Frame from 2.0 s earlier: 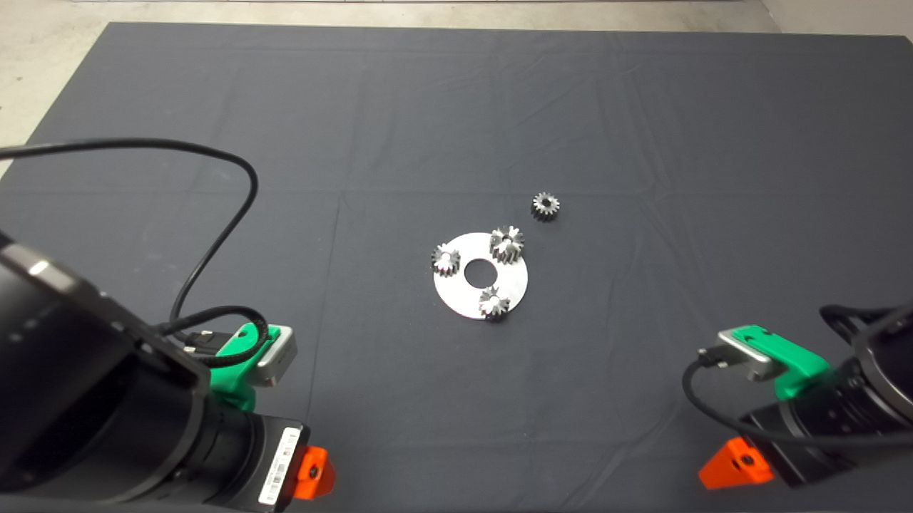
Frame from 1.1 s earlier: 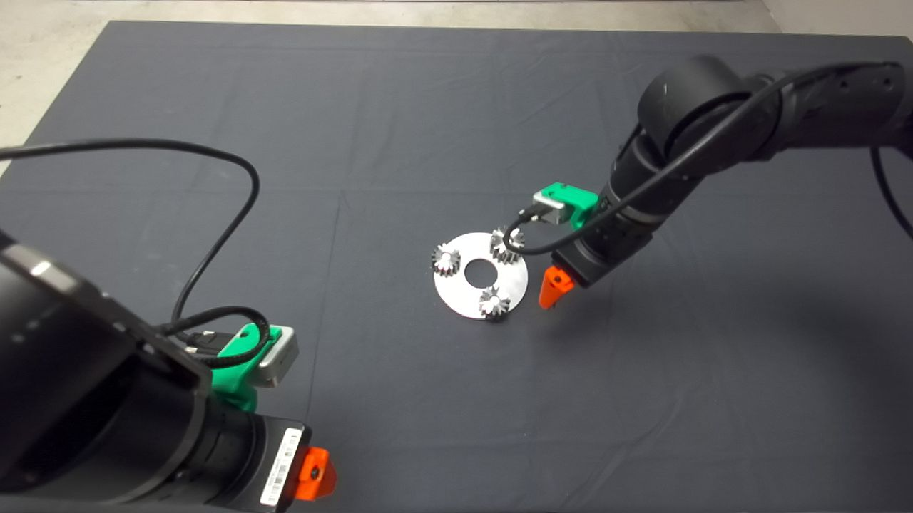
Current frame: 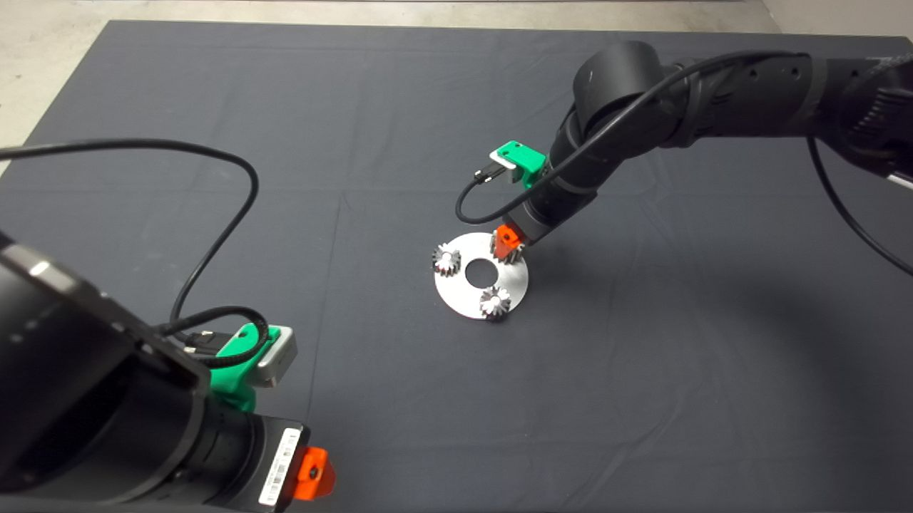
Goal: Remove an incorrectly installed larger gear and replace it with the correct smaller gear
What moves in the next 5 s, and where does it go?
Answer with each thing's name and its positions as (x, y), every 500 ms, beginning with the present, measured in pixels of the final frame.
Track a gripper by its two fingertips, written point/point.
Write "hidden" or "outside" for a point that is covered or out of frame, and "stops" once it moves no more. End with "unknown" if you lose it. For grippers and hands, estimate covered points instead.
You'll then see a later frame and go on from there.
larger metal gear: (506, 244) (506, 244) hidden hidden hidden hidden hidden hidden hidden hidden (565, 229)
robot's right gripper: (504, 254)/(552, 221) (501, 266)/(547, 234) (492, 262)/(534, 232) (492, 263)/(529, 238) (489, 256)/(521, 235) (492, 259)/(519, 242) (496, 258)/(518, 244) (496, 258)/(518, 244) (496, 258)/(518, 244) (493, 245)/(514, 230) (520, 239)/(542, 225)

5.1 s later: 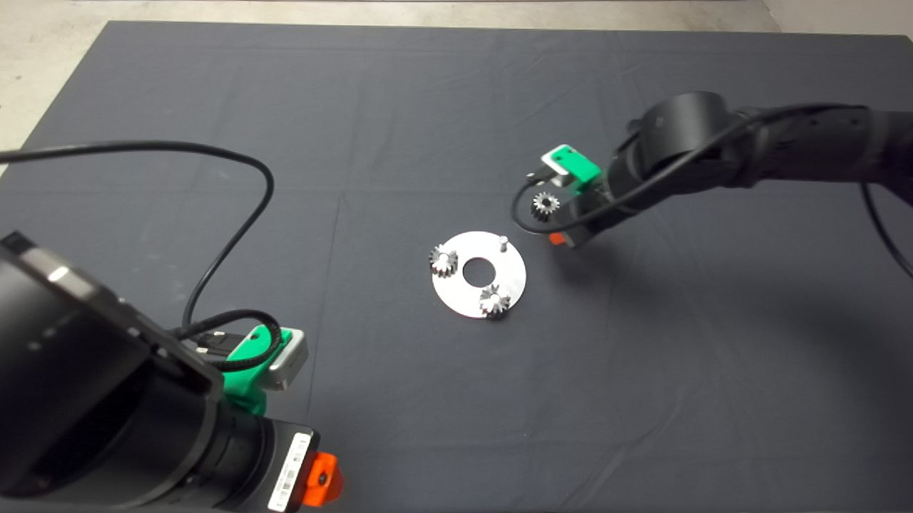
larger metal gear: (565, 229) (610, 255) (611, 268) (609, 280) (606, 291) stops
robot's right gripper: (547, 238)/(570, 224) (600, 265)/(622, 251) (599, 289)/(621, 275) (599, 290)/(622, 275) (595, 285)/(623, 268) (555, 233)/(589, 219) (542, 221)/(581, 207) (527, 217)/(565, 204) stops

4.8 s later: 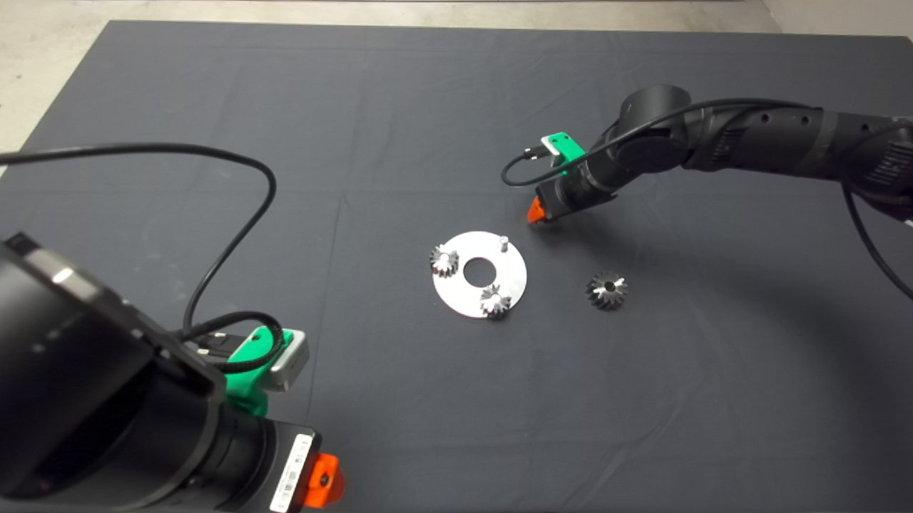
smaller metal gear: hidden (545, 205) (545, 205) (545, 205) (545, 205) (542, 205) (530, 205) (513, 218) (492, 225) (512, 237) (514, 250)
robot's right gripper: (534, 219)/(571, 208) (534, 208)/(565, 198) (536, 209)/(562, 200) (538, 212)/(561, 205) (539, 212)/(559, 205) (539, 213)/(558, 207) (534, 192)/(554, 184) (509, 223)/(528, 213) (485, 232)/(504, 221) (508, 243)/(527, 230) (509, 257)/(527, 245)

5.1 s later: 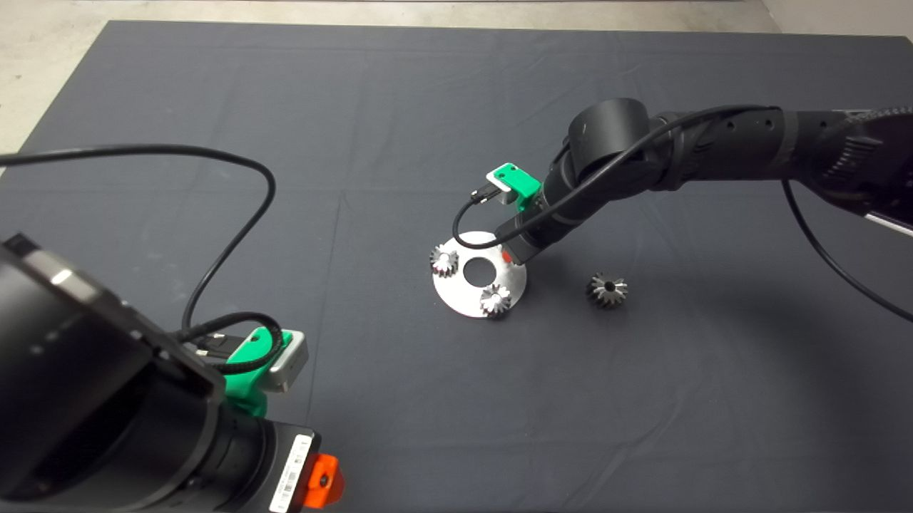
smaller metal gear: (514, 252) (512, 247) (512, 246) (512, 244) (511, 239) (508, 235) (508, 235) (508, 237) (509, 235) (510, 227) (507, 227)
robot's left gripper: (236, 478)/(338, 495) (236, 478)/(338, 494) (236, 478)/(338, 494) (236, 478)/(338, 494) (236, 478)/(338, 494) (236, 478)/(338, 494) (235, 478)/(337, 494) (236, 492)/(338, 509) (236, 500)/outside (236, 511)/outside (236, 511)/outside
robot's right gripper: (509, 256)/(527, 244) (507, 251)/(525, 239) (506, 250)/(525, 238) (507, 248)/(526, 236) (505, 242)/(525, 231) (500, 228)/(519, 216) (500, 234)/(519, 221) (502, 243)/(521, 229) (501, 244)/(520, 231) (504, 235)/(524, 225) (497, 234)/(517, 224)

